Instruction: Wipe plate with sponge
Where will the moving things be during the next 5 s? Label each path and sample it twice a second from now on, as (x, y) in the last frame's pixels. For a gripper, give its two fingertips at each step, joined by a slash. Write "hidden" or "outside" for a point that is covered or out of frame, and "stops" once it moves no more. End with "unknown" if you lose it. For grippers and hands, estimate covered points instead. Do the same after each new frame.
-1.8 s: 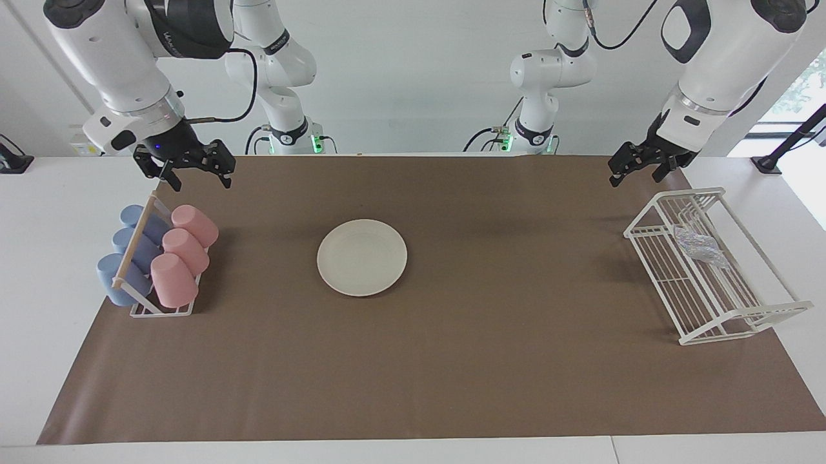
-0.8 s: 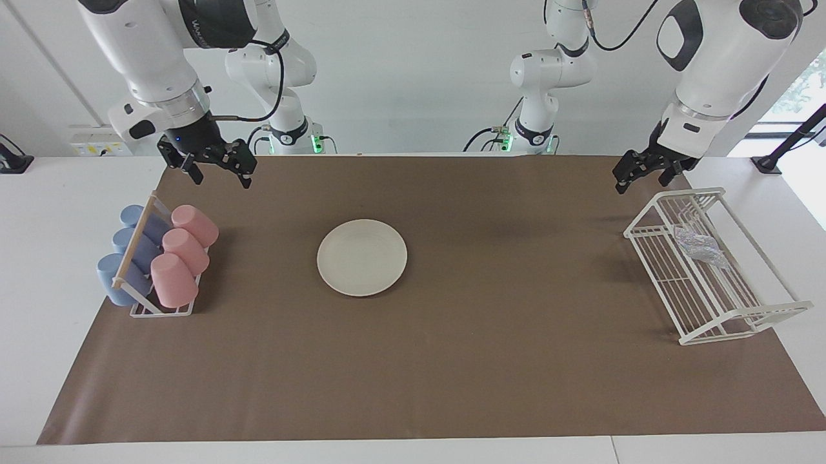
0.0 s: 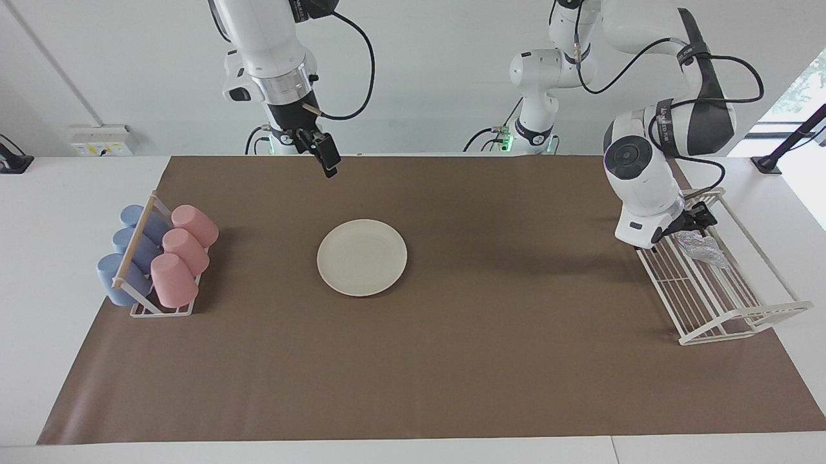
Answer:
silver mesh sponge: (701, 246) (701, 246) (704, 248) (708, 250) (692, 238) (624, 217) (553, 201) (492, 188) (468, 184) stops
robot's left gripper: (657, 248)/(702, 233) (659, 249)/(702, 233) (675, 248)/(698, 238) (691, 244)/(693, 243) (675, 227)/(678, 226) (620, 205)/(622, 205) (552, 187)/(553, 188) (503, 176)/(503, 178) (479, 167)/(479, 168) stops
robot's right gripper: (306, 152)/(332, 175) (353, 143)/(371, 171) (399, 153)/(414, 182) (428, 159)/(437, 190) (454, 172)/(463, 200) (448, 169)/(458, 198) (450, 167)/(460, 197) (456, 167)/(466, 197) (464, 169)/(475, 197) (466, 172)/(474, 194) (468, 181)/(470, 186)

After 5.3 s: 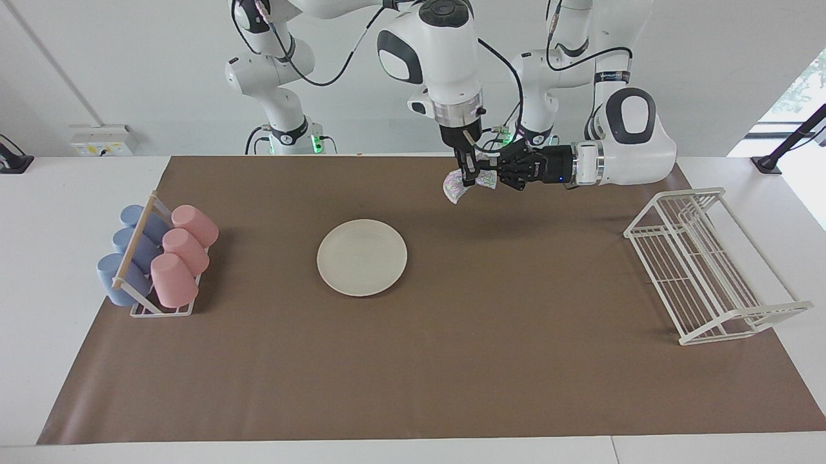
silver mesh sponge: (467, 183) (441, 200) (415, 217) (389, 234) (371, 244) (354, 252) (345, 255) (354, 253) (347, 257) (345, 258) (369, 251)
robot's left gripper: (481, 167)/(481, 168) (484, 155)/(484, 178) (490, 158)/(493, 186) (528, 179)/(544, 200) (566, 196)/(598, 208) (577, 200)/(612, 210) (578, 202)/(613, 211) stops
robot's right gripper: (469, 181)/(470, 185) (464, 185)/(465, 189) (415, 230)/(417, 233) (386, 239)/(387, 242) (370, 247)/(372, 250) (351, 255)/(353, 259) (346, 257)/(348, 260) (374, 247)/(375, 250) (344, 260)/(346, 263) (348, 259)/(350, 262) (379, 247)/(381, 250)

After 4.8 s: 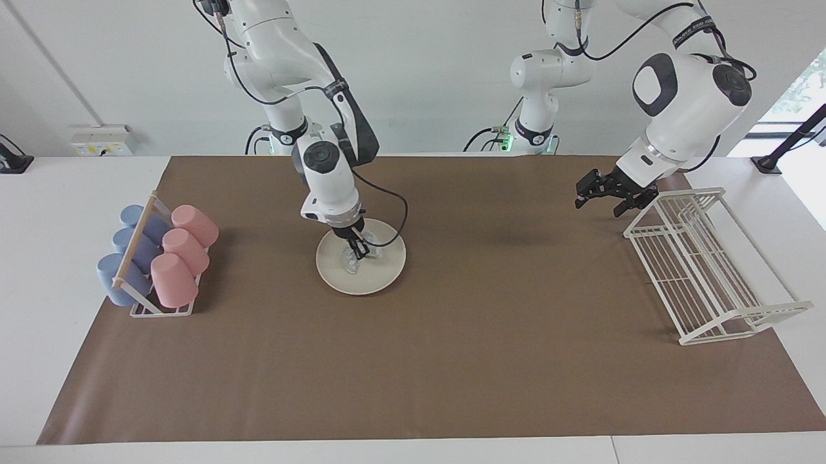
silver mesh sponge: (361, 253) (381, 248) (410, 217) (456, 180) (456, 182) (454, 183) (454, 184) (453, 183) (465, 191) (486, 200) (515, 206)
robot's left gripper: (580, 206)/(615, 214) (580, 208)/(615, 215) (561, 202)/(586, 212) (525, 173)/(535, 194) (495, 164)/(499, 187) (472, 166)/(477, 186) (470, 174)/(470, 177) (470, 175)/(470, 177) (476, 179)/(477, 180) (502, 190)/(502, 191) (518, 193)/(520, 193)
robot's right gripper: (377, 247)/(379, 250) (380, 249)/(382, 252) (406, 225)/(407, 229) (455, 182)/(457, 185) (454, 185)/(456, 189) (455, 185)/(456, 188) (454, 187)/(455, 190) (444, 185)/(449, 197) (403, 169)/(420, 193) (340, 158)/(369, 179) (259, 172)/(303, 177)

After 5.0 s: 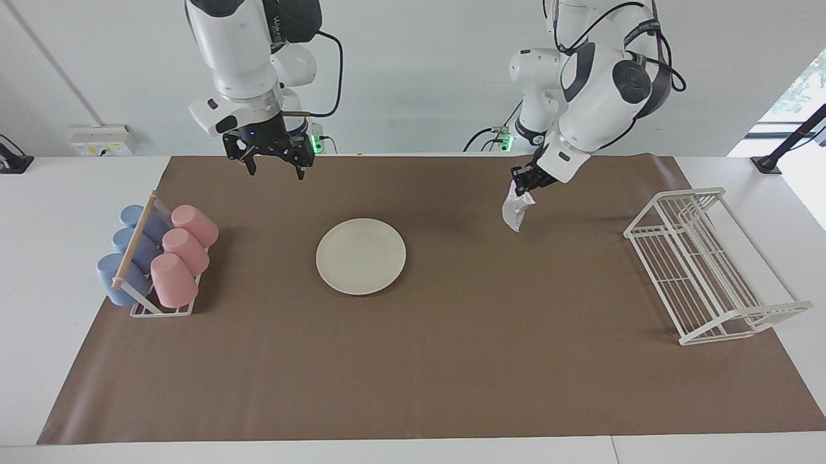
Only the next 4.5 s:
silver mesh sponge: (516, 206) (566, 202) (617, 193) (663, 191) (698, 217) (714, 250) (705, 254) stops
robot's left gripper: (519, 193)/(521, 193) (564, 187)/(566, 186) (608, 179)/(610, 178) (656, 182)/(657, 181) (694, 228)/(696, 227) (697, 241)/(699, 240) (688, 245)/(694, 242) (669, 252)/(707, 236) (656, 254)/(697, 233) (643, 228)/(683, 208)
robot's right gripper: (257, 172)/(302, 177) (233, 178)/(279, 177) (182, 178)/(228, 178) (182, 186)/(230, 184) (188, 188)/(235, 185) (188, 188)/(236, 185) (191, 188)/(239, 185) (192, 188)/(239, 185) (179, 188)/(226, 185) (169, 188)/(216, 187)

